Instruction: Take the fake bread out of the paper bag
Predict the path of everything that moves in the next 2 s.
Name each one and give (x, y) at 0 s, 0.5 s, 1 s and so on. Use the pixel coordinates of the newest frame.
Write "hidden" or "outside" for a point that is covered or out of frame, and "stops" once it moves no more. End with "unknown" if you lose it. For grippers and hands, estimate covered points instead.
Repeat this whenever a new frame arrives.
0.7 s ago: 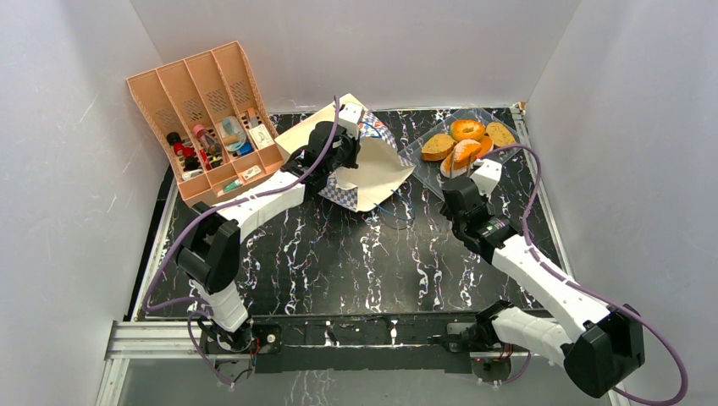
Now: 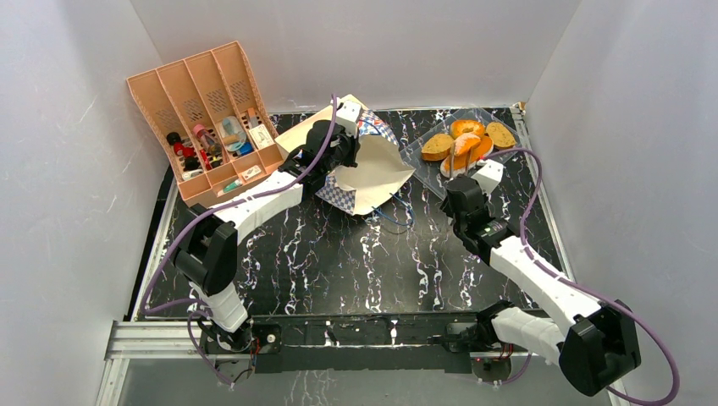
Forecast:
metal tongs: (459, 187) (457, 192) (455, 197) (450, 209) (444, 221)

